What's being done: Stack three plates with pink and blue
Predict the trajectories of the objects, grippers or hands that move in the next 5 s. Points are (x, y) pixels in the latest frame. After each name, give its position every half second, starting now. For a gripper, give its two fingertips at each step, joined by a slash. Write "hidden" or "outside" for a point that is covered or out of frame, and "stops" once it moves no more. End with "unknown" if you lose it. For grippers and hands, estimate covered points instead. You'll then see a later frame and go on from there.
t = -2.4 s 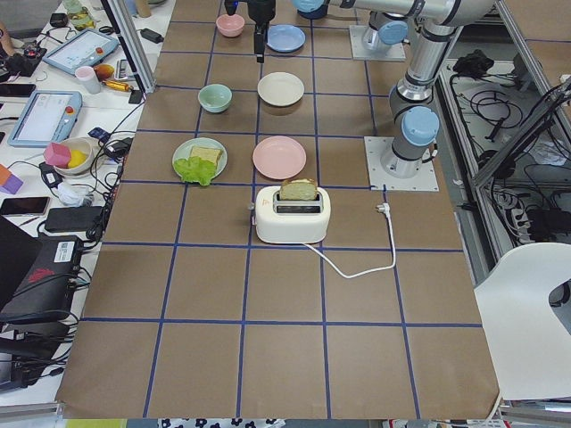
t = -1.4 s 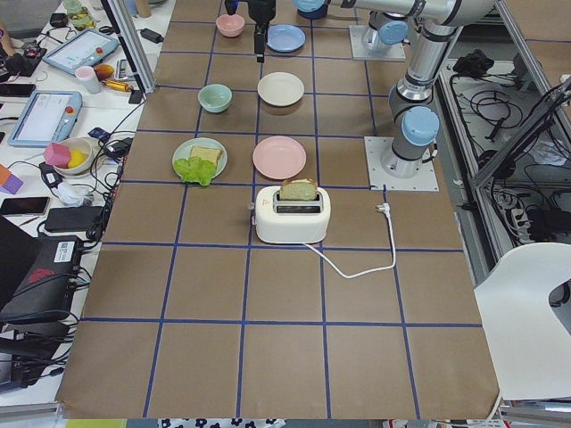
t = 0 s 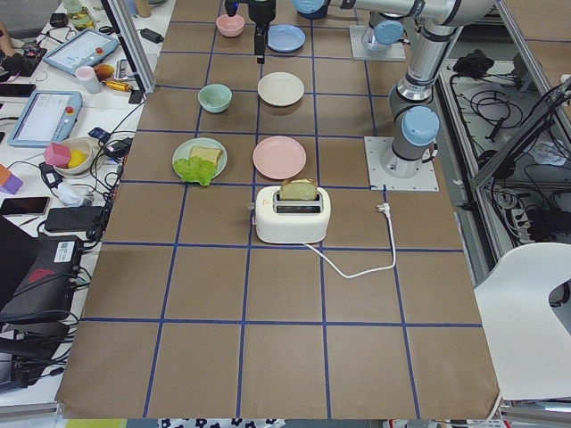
pink plate: (279, 157) (279, 157) (279, 157) (279, 157) (279, 157) (276, 156) (273, 155) (271, 141) (272, 116) (272, 91) (275, 79)
robot's left gripper: (262, 64)/(265, 46) (262, 64)/(265, 46) (268, 74)/(271, 56) (276, 115)/(278, 97) (281, 142)/(283, 125) (280, 146)/(281, 137) (277, 143)/(278, 140) (268, 125)/(268, 124) (261, 98)/(261, 97) (266, 70)/(266, 69) (274, 62)/(274, 61)
robot's right gripper: outside outside outside (278, 9)/outside (279, 14)/(276, 4) (278, 15)/(276, 5) (277, 15)/(275, 5) (277, 18)/(276, 10) (278, 22)/(277, 15) (280, 26)/(279, 20) (281, 28)/(281, 23)

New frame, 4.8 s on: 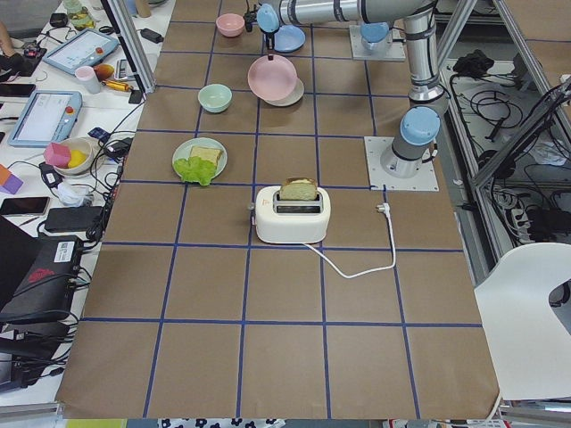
pink plate: (272, 78) (278, 80) (281, 83) stops
blue plate: (285, 37) (285, 37) (284, 37) (284, 37) (281, 36) (277, 33) (274, 29) (270, 30) (267, 36) (266, 43) (272, 55)
robot's left gripper: (270, 61)/(270, 60) (278, 64)/(278, 64) (281, 68)/(281, 67) (279, 68)/(279, 60) (266, 55)/(266, 41) (252, 58)/(255, 42) (254, 57)/(256, 40) (261, 68)/(263, 49) stops
robot's right gripper: (281, 28)/(280, 22) (281, 29)/(280, 24) (281, 30)/(281, 26) (281, 29)/(281, 27) (280, 27)/(280, 26) (277, 18)/(277, 18) (273, 14)/(273, 13) (271, 13)/(271, 12) (268, 18)/(268, 18) (271, 30)/(271, 30) (277, 42)/(277, 41)

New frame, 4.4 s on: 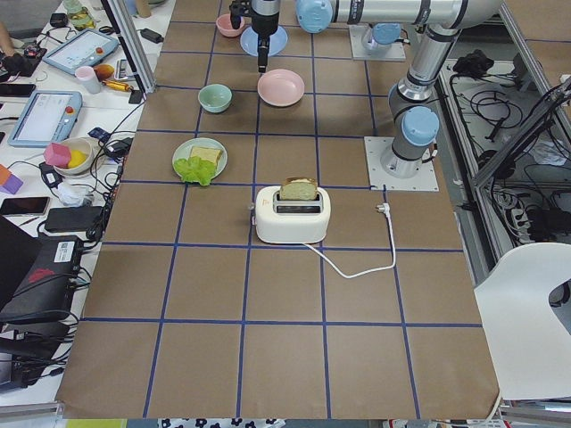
blue plate: (264, 39) (270, 52) (277, 64) (281, 73) (283, 79) (282, 80) (281, 82) stops
robot's right gripper: (269, 27)/(270, 27) (275, 38)/(275, 38) (282, 50)/(282, 50) (287, 61)/(287, 60) (288, 65)/(288, 65) (287, 67)/(287, 67) (287, 68)/(287, 68) (284, 69)/(287, 65) (273, 60)/(277, 53) (267, 36)/(269, 27) (266, 16)/(266, 8)

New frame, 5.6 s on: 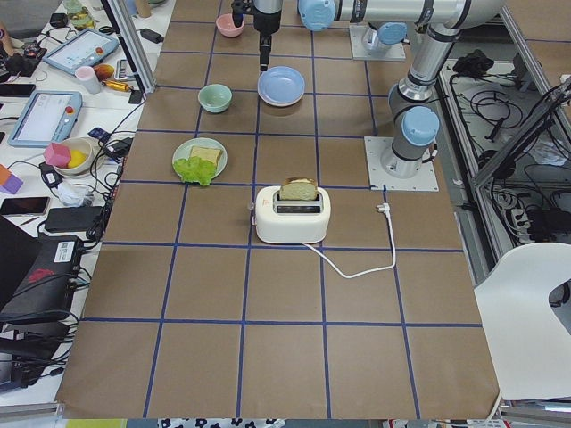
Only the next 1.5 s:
robot's right gripper: (278, 2)/outside outside outside outside

